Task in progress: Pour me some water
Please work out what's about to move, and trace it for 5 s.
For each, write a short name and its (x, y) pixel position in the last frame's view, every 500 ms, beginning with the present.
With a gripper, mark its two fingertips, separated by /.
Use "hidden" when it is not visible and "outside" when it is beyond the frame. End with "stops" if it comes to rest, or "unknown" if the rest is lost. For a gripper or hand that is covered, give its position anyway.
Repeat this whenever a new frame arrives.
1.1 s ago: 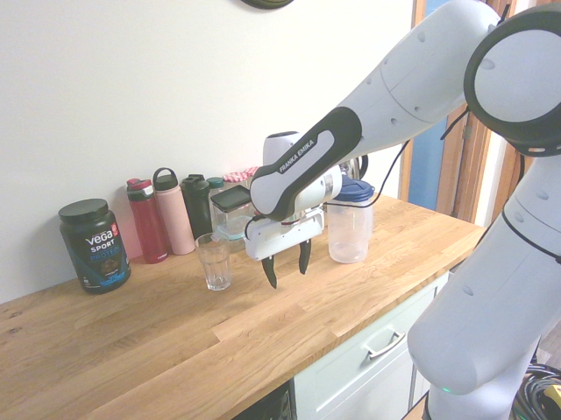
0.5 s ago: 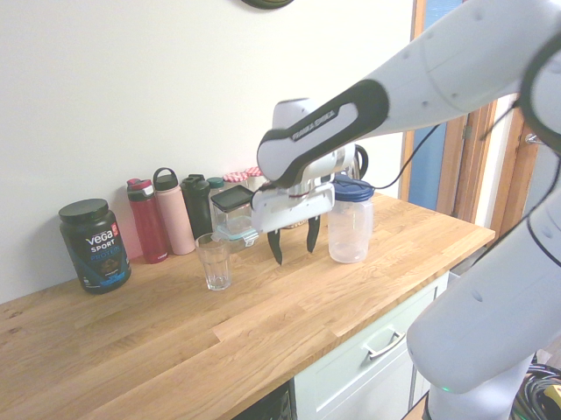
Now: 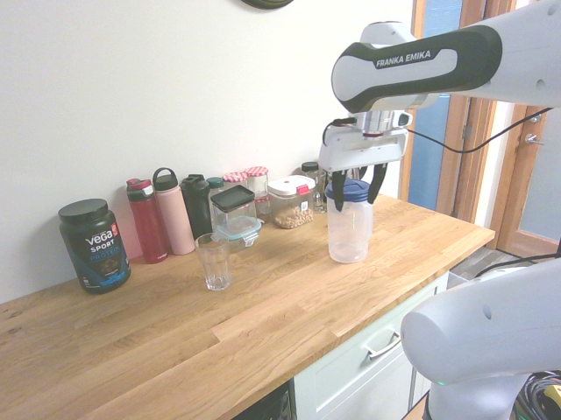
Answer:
clear pitcher with blue lid: (350, 220) (350, 220) (350, 220) (350, 220) (350, 220) (349, 215) (340, 206) (308, 200) (276, 214) (259, 229) (261, 231)
black two-finger gripper: (339, 211)/(370, 203) (355, 218)/(382, 210) (351, 224)/(376, 215) (354, 224)/(374, 215) (359, 223)/(374, 214) (362, 215)/(374, 206) (357, 202)/(367, 195) (327, 189)/(335, 184) (294, 197)/(302, 191) (275, 210)/(282, 202) (271, 215)/(275, 203)

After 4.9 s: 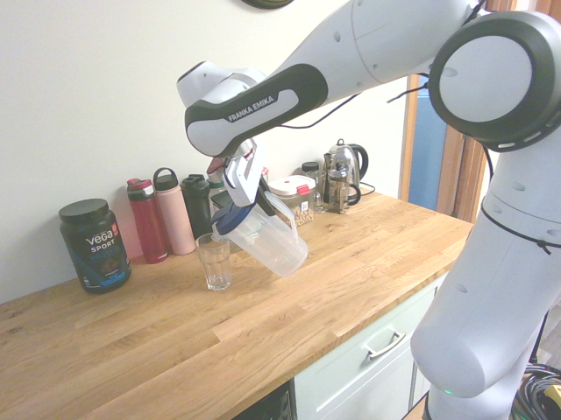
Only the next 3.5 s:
clear pitcher with blue lid: (261, 232) (261, 229) (264, 227) (276, 211) (288, 196) (322, 206) (325, 207) (324, 210)
black two-finger gripper: (273, 215)/(277, 204) (268, 213)/(271, 202) (270, 209)/(273, 199) (287, 194)/(291, 186) (304, 180)/(310, 173) (338, 200)/(349, 193) (338, 209)/(349, 201) (337, 215)/(348, 207)

